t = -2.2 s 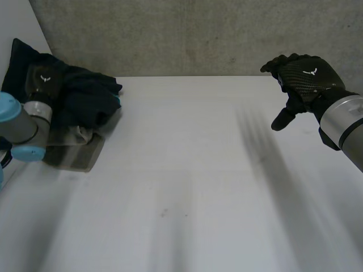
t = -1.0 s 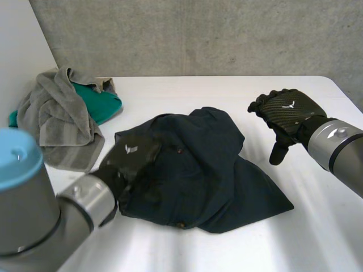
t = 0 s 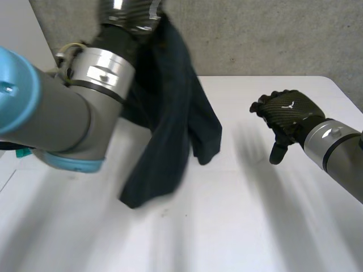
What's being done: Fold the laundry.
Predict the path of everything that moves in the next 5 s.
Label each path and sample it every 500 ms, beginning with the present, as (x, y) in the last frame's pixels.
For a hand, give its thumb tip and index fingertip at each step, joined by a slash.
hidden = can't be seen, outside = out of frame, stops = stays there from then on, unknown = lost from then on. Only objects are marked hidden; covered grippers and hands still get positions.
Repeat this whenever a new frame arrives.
dark navy shorts: (164, 110) (218, 168) (214, 183) (219, 177) (230, 162) (241, 147) (240, 144) (236, 143) (228, 145) (211, 149) (198, 151)
left robot hand: (158, 37)/(164, 20) (239, 158)/(253, 103) (156, 184)/(172, 134) (158, 205)/(164, 173) (181, 195)/(182, 155) (204, 186)/(201, 138) (217, 181)/(214, 147) (221, 175)/(219, 154) (193, 162)/(194, 146) (150, 159)/(159, 144) (143, 180)/(154, 164)
right robot hand: (274, 162)/(251, 111) (299, 143)/(277, 91) (275, 164)/(253, 129) (249, 162)/(238, 146) (248, 135)/(237, 116) (247, 107)/(235, 85) (235, 96)/(221, 71) (229, 91)/(213, 65) (243, 116)/(230, 93) (261, 159)/(248, 138) (264, 174)/(246, 150)

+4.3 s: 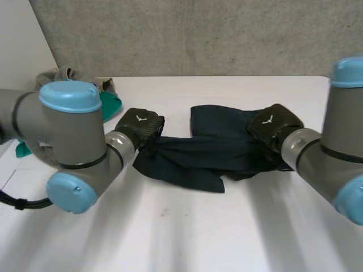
dark navy shorts: (217, 149) (203, 150) (190, 151) (191, 153) (194, 154) (193, 155) (193, 156) (193, 156) (191, 151) (200, 110) (213, 60)
left robot hand: (153, 151)/(161, 136) (146, 172)/(156, 156) (138, 193)/(151, 176) (145, 171)/(156, 155) (144, 173)/(156, 146) (137, 186)/(148, 161) (132, 170)/(141, 151) (122, 147)/(134, 127) (113, 158)/(126, 135) (113, 91)/(122, 77) (116, 3)/(119, 0)
right robot hand: (260, 153)/(248, 134) (263, 168)/(247, 145) (265, 182)/(246, 157) (258, 167)/(242, 144) (251, 153)/(238, 133) (250, 156)/(236, 135) (251, 159)/(238, 137) (269, 181)/(251, 152) (272, 170)/(261, 147) (280, 101)/(274, 82) (292, 20)/(286, 3)

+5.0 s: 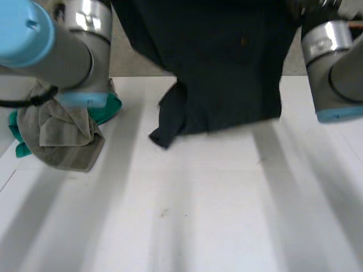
dark navy shorts: (213, 60) (210, 117) (208, 175) (208, 187) (206, 186) (205, 185) (205, 181) (208, 177) (216, 159) (223, 138) (224, 139)
left robot hand: (116, 3)/(119, 0) (134, 115)/(139, 92) (151, 227)/(158, 184) (177, 142)/(193, 104) (156, 153)/(167, 132) (146, 159)/(156, 135) (138, 175)/(155, 131) (142, 239)/(157, 209) (156, 197)/(168, 175) (172, 112)/(181, 85) (167, 134)/(181, 84)
right robot hand: (292, 20)/(286, 3) (290, 107)/(282, 90) (288, 195)/(277, 176) (281, 210)/(267, 189) (281, 210)/(267, 190) (280, 207)/(267, 187) (280, 195)/(266, 172) (283, 190)/(272, 167) (278, 157)/(269, 136) (271, 121)/(264, 103) (285, 142)/(275, 123)

